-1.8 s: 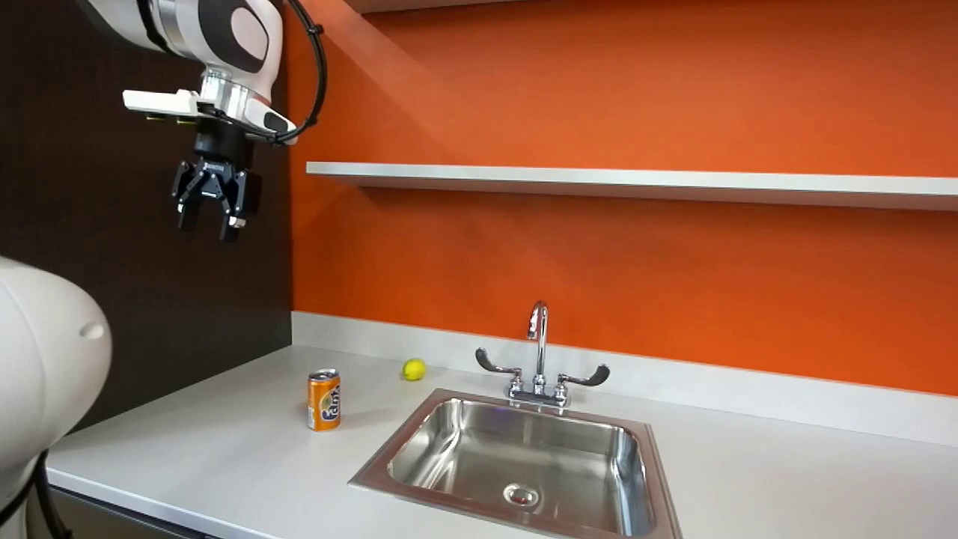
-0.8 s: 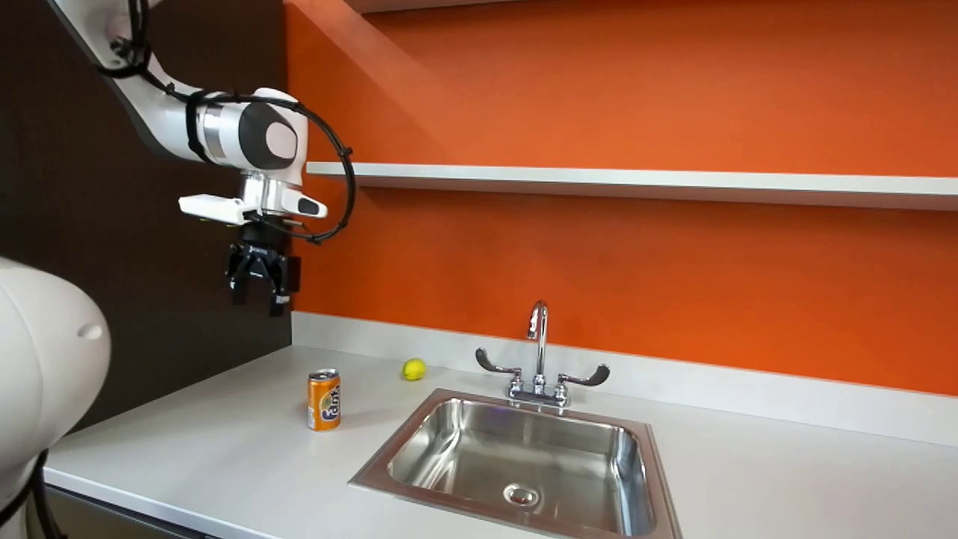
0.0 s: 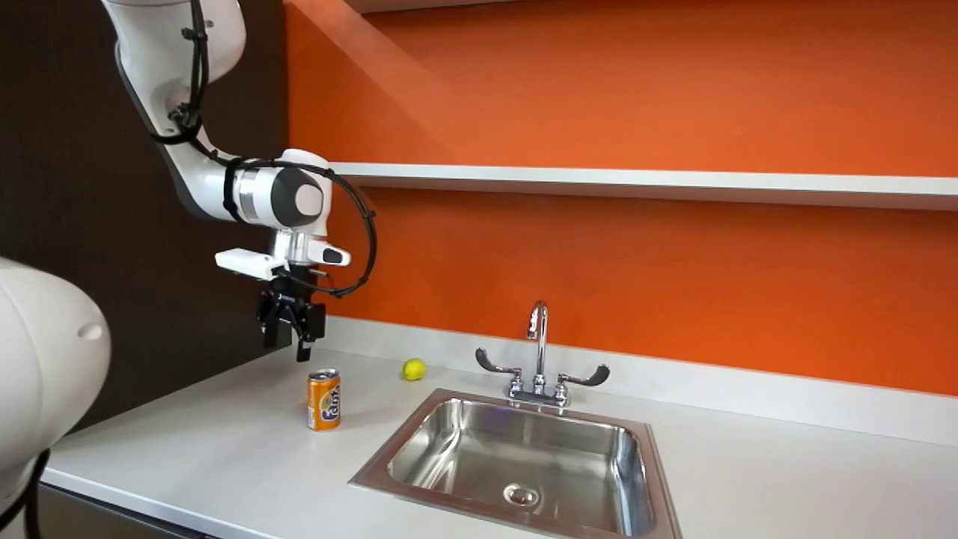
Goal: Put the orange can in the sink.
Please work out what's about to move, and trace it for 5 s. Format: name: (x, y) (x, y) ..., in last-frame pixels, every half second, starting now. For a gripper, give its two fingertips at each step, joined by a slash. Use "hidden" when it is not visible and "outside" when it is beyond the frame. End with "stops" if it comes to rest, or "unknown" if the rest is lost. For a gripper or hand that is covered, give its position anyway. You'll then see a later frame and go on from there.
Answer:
orange Fanta can: (323, 400) (323, 400) (323, 400) (323, 400) (323, 400) (323, 398) (314, 370) (306, 342) (305, 320) (318, 320) (333, 335)
gripper: (305, 358)/(272, 346) (319, 372)/(288, 359) (330, 378)/(301, 365) (337, 385)/(309, 372) (339, 389)/(311, 376) (335, 393)/(317, 384) (333, 381)/(314, 373) (319, 336)/(300, 328) (317, 311)/(301, 301) (330, 314)/(318, 301) (342, 334)/(335, 317)

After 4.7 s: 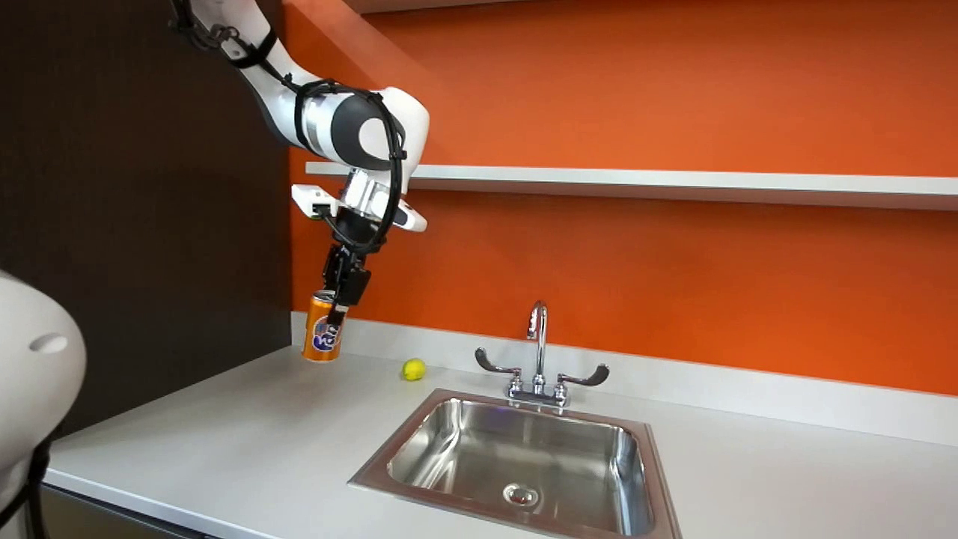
orange Fanta can: (325, 326) (340, 342) (345, 348) (359, 351) (391, 365) (425, 388) (447, 416) (451, 442) (454, 457) (457, 464) (458, 467)
gripper: (336, 323)/(326, 308) (349, 341)/(344, 323) (355, 347)/(351, 329) (359, 350)/(354, 332) (403, 361)/(393, 346) (439, 386)/(429, 371) (456, 415)/(446, 400) (459, 441)/(449, 425) (462, 456)/(453, 440) (465, 462)/(456, 445) (465, 465)/(456, 448)

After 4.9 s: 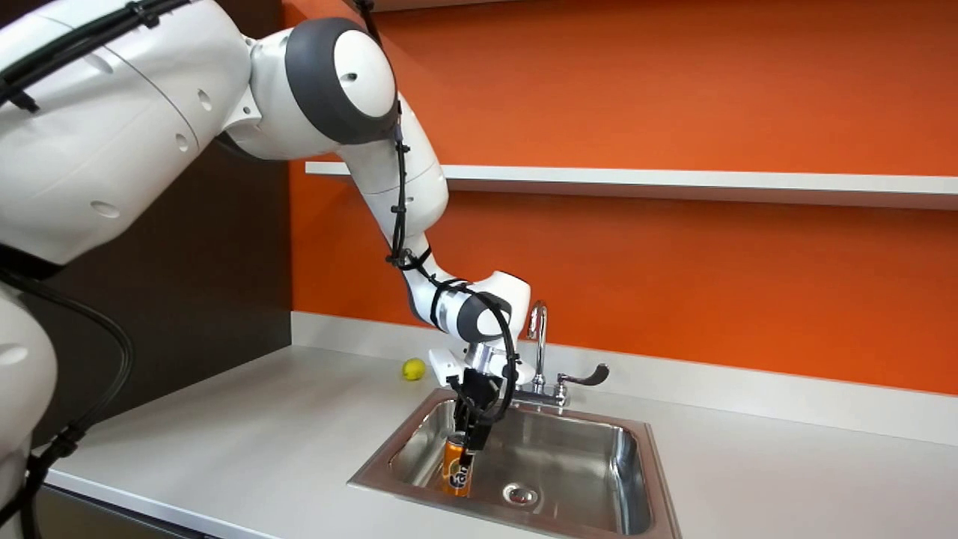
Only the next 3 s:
gripper: (465, 465)/(456, 448) (465, 466)/(457, 449) (469, 464)/(457, 439) (475, 445)/(464, 420) (461, 419)/(447, 396) (396, 416)/(373, 398) (304, 413)/(278, 395)

